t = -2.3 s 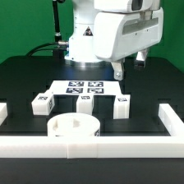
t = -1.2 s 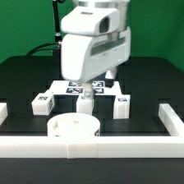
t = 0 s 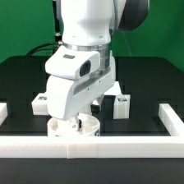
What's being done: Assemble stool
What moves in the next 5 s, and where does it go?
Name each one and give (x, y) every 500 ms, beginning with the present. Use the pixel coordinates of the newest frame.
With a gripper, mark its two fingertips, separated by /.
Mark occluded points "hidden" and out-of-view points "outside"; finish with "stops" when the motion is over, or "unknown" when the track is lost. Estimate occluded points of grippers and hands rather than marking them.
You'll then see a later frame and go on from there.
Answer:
round white stool seat: (74, 127) (74, 127) (74, 126) (75, 127) (110, 127) (134, 127) (143, 126) (146, 126) stops
gripper: (77, 125)/(93, 113) (81, 125)/(91, 116) (85, 121)/(86, 120) (86, 121)/(87, 120) (117, 121)/(118, 120) (140, 121)/(141, 120) (153, 120)/(154, 119) (153, 119)/(155, 116) (146, 107)/(157, 96) (114, 99)/(129, 89) (107, 99)/(129, 91)

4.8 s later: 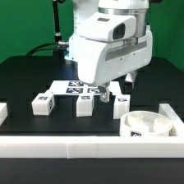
white stool leg: (122, 106) (122, 106) (122, 106) (122, 106) (122, 106) (122, 106) hidden hidden hidden (130, 77) (136, 78)
gripper: (108, 99)/(126, 90) (103, 101)/(131, 96) (106, 101)/(137, 100) (104, 101)/(135, 100) (105, 102)/(135, 102) (104, 99)/(132, 99) (107, 105)/(135, 105) (114, 106)/(128, 106) (116, 92)/(131, 91) (121, 73)/(137, 73) (127, 76)/(144, 75)

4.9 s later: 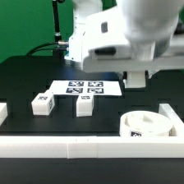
white stool leg: (135, 78) (140, 80) (154, 87) (160, 90) (166, 94) (166, 99) (166, 102) (165, 103) (163, 103) stops
gripper: (126, 78)/(142, 77) (131, 77)/(148, 75) (144, 81)/(162, 79) (146, 83)/(164, 81) (157, 87)/(174, 85) (156, 92)/(174, 90) (157, 97)/(174, 94) (155, 98)/(172, 96) (148, 97)/(179, 93) (144, 76)/(178, 72) (143, 80)/(177, 76)

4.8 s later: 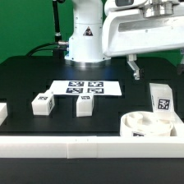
white stool leg: (162, 103) (162, 103) (162, 103) (162, 103) (162, 103) (162, 104) (161, 104) (162, 104) (163, 103) (165, 104) (167, 106)
gripper: (144, 78)/(178, 73) (142, 81)/(174, 76) (147, 84)/(176, 76) (157, 88)/(167, 76) (167, 98)/(158, 84) (169, 99)/(159, 88) (165, 97)/(161, 90) (161, 96)/(168, 90) (158, 95)/(173, 91) (157, 93)/(176, 93) (160, 93)/(178, 96)

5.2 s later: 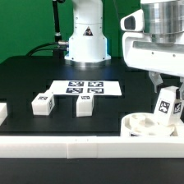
round white stool seat: (147, 128) (147, 128) (147, 128) (147, 128) (147, 128) (147, 128) (147, 128) (144, 128) stops
gripper: (163, 93)/(179, 97) (162, 91)/outside (161, 89)/outside (160, 91)/outside (163, 94)/outside (182, 93)/(182, 85) outside/(171, 87) outside/(166, 87) outside/(166, 81) (179, 98)/(160, 89) (172, 98)/(161, 93)

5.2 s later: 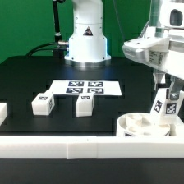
round white stool seat: (143, 128) (142, 127) (144, 127) (146, 126) stops
white stool leg: (166, 108) (165, 107) (165, 107) (165, 107) (164, 107) (163, 107) (161, 107) stops
gripper: (171, 98)/(162, 93) (165, 98)/(164, 93) (160, 97)/(170, 93) (158, 96)/(175, 95) (157, 95)/(175, 97) (160, 94)/(171, 98) (165, 94)/(169, 99) (164, 85)/(179, 92) (158, 85)/outside (153, 85)/outside (153, 90)/(180, 84)

